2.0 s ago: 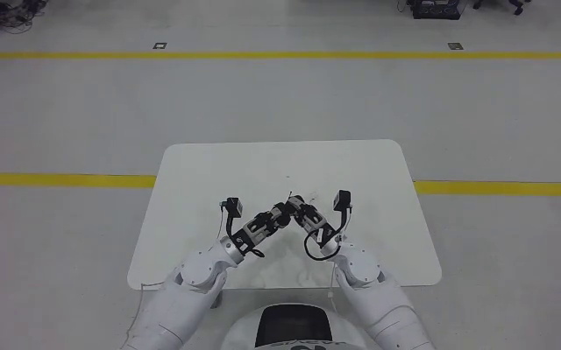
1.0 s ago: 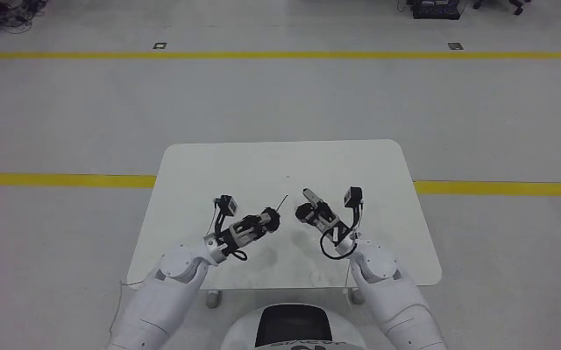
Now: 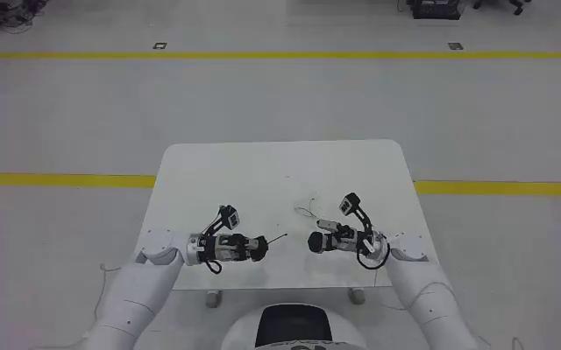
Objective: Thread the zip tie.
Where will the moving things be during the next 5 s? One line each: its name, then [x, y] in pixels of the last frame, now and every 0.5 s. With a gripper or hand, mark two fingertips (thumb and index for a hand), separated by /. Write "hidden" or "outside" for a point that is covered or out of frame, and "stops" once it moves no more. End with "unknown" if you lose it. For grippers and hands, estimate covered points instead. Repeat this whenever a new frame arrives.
black zip tie: [271, 241] [286, 256] [289, 250] [288, 252] [289, 254] [290, 255] [291, 255] [291, 252] [290, 248] stops
robot's left gripper: [268, 246]/[268, 246] [281, 262]/[282, 261] [285, 255]/[285, 255] [284, 257]/[284, 257] [285, 259]/[285, 259] [286, 262]/[286, 261] [286, 261]/[286, 261] [284, 267]/[286, 250] [285, 272]/[289, 245] [293, 266]/[298, 241] [295, 266]/[298, 238]
robot's right gripper: [320, 222]/[309, 243] [311, 228]/[303, 251] [313, 232]/[302, 255] [306, 240]/[303, 249] [304, 246]/[303, 248] [304, 244]/[302, 250] [303, 248]/[303, 248] [304, 245]/[304, 246] [304, 239]/[304, 239] stops

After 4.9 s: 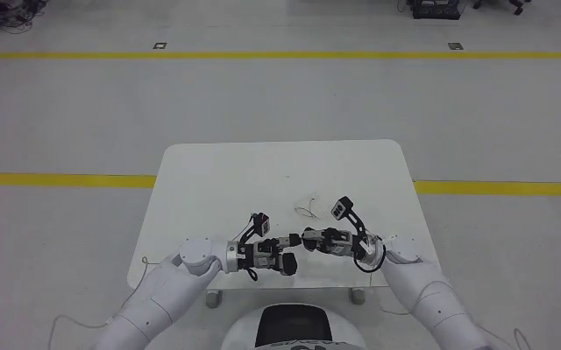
robot's left gripper: [295, 265]/[298, 238] [295, 262]/[298, 238] [300, 250]/[300, 249] [300, 253]/[301, 246] [300, 250]/[300, 244] [299, 247]/[300, 244] [299, 246]/[300, 246] [300, 246]/[300, 246] [300, 247]/[300, 246] [296, 246]/[296, 245] [296, 235]/[296, 234]
robot's right gripper: [302, 235]/[302, 236] [301, 238]/[300, 238] [301, 238]/[301, 238] [300, 242]/[300, 242] [299, 244]/[299, 244] [299, 243]/[298, 243] [298, 243]/[298, 244] [298, 244]/[298, 244] [299, 244]/[298, 244] [313, 226]/[306, 245] [321, 220]/[309, 247]

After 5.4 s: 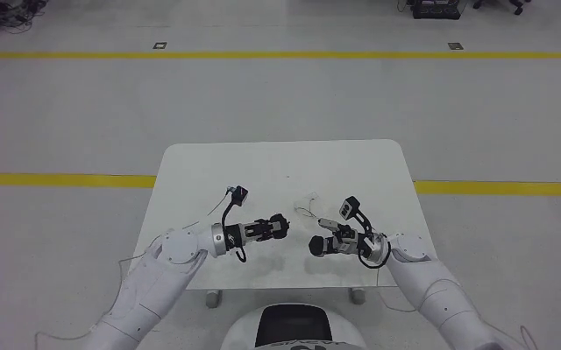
black zip tie: [275, 227] [264, 218] stops
robot's left gripper: [287, 224]/[288, 224] [276, 216]/[276, 216] stops
robot's right gripper: [321, 220]/[309, 247] [321, 220]/[309, 247] [320, 202]/[330, 222] [310, 192]/[328, 207] [311, 190]/[335, 197] [292, 187]/[325, 185] [290, 187]/[323, 184] [290, 207]/[325, 194] [291, 210]/[325, 193] [299, 224]/[325, 197] [300, 225]/[325, 197]

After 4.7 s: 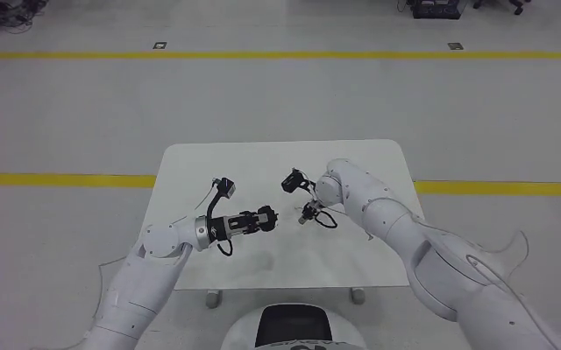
robot's right gripper: [299, 224]/[324, 197] [300, 219]/[325, 192] [306, 214]/[320, 198] [304, 217]/[315, 205] [307, 216]/[313, 209] [310, 213]/[310, 212] [309, 216]/[311, 213] [309, 217]/[312, 214] [312, 216]/[312, 216] [314, 210]/[314, 210] [308, 213]/[312, 209]

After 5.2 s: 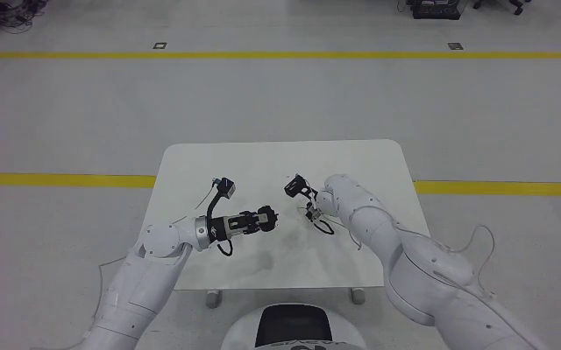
black zip tie: [308, 211] [308, 211] [308, 211] [309, 210] [309, 210] [309, 210] [310, 210] [310, 210] [308, 206] [306, 202] [301, 197]
robot's right gripper: [309, 213]/[311, 212] [307, 215]/[311, 211] [308, 217]/[311, 213] [309, 219]/[312, 215] [307, 216]/[311, 213] [306, 220]/[309, 216] [309, 219]/[310, 218] [310, 216]/[311, 216] [310, 210]/[310, 210] [308, 205]/[308, 204] [308, 197]/[309, 196]

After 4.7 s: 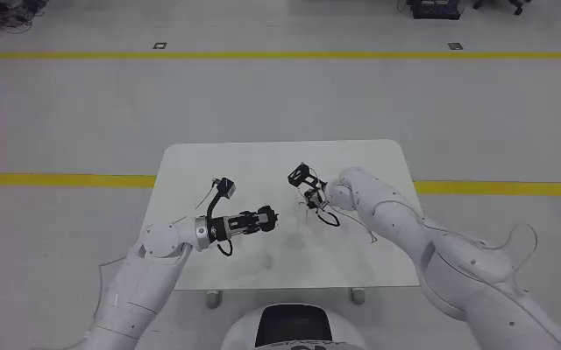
black zip tie: [305, 199] [299, 195] [293, 191] [294, 193] [298, 198] [302, 209] [304, 214] [298, 206] [292, 201] [288, 202] [285, 202]
robot's right gripper: [307, 201]/[307, 201] [308, 197]/[308, 197] [290, 190]/[290, 189] [295, 202]/[295, 202] [297, 203]/[297, 203] [307, 216]/[308, 216] [301, 220]/[301, 219] [295, 206]/[295, 206] [290, 206]/[290, 205] [285, 205]/[285, 205] [282, 206]/[283, 205]

